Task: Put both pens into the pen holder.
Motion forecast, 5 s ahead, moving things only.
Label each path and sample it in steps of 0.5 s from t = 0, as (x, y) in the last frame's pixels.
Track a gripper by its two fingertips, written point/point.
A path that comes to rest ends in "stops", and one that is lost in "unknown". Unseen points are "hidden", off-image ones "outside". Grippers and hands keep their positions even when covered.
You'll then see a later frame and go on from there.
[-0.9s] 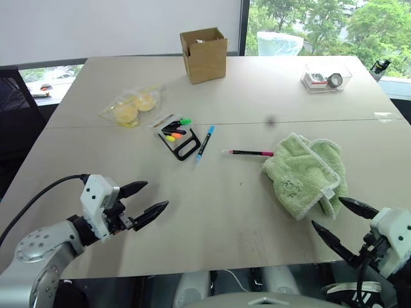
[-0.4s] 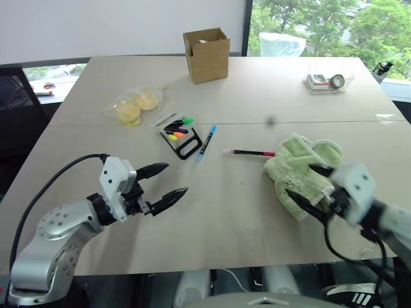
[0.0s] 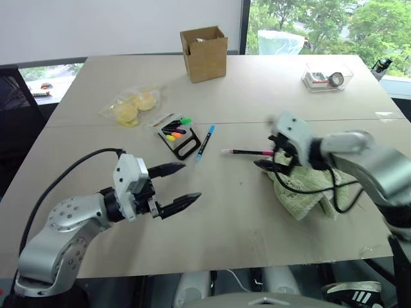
black pen with pink end: (249, 153) (246, 150) (234, 154) (227, 151) (193, 126) (182, 128) hidden hidden (181, 131) stops
black pen with blue ends: (205, 144) (205, 144) (205, 144) (205, 144) (205, 144) (205, 144) (205, 144) (205, 144) (205, 144) (209, 147) (206, 159)
left gripper: (186, 165)/(202, 194) (187, 164)/(201, 190) (213, 131)/(219, 134) (220, 123)/(225, 122) (211, 107)/(215, 114) (199, 113)/(202, 120) (191, 109)/(199, 132) (200, 127)/(221, 148) (197, 144)/(217, 157) (198, 155)/(206, 160) (201, 163)/(206, 167)
right gripper: (268, 137)/(254, 162) (251, 148)/(249, 154) (237, 155)/(234, 160) (234, 143)/(226, 155) (262, 128)/(247, 159) (267, 122)/(250, 158) (267, 126)/(249, 165) (269, 128)/(250, 166) (271, 131)/(250, 168) (274, 133)/(253, 169) (279, 143)/(259, 180)

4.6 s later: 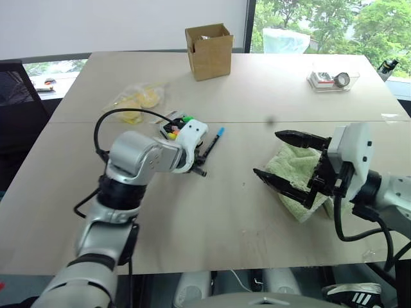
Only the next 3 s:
black pen with blue ends: (210, 148) (205, 162) (201, 176) (197, 187) (233, 94) (212, 108) (197, 120)
left gripper: (199, 157)/(204, 160) (202, 165)/(207, 168) (205, 172)/(209, 176) (207, 178)/(211, 182) (240, 75)/(243, 78) (226, 96)/(229, 102) (212, 111)/(214, 117)
right gripper: (275, 133)/(253, 169) (279, 145)/(260, 183) (284, 158)/(267, 197) (288, 167)/(273, 207) (284, 155)/(268, 195) (282, 148)/(267, 189) (284, 139)/(268, 180)

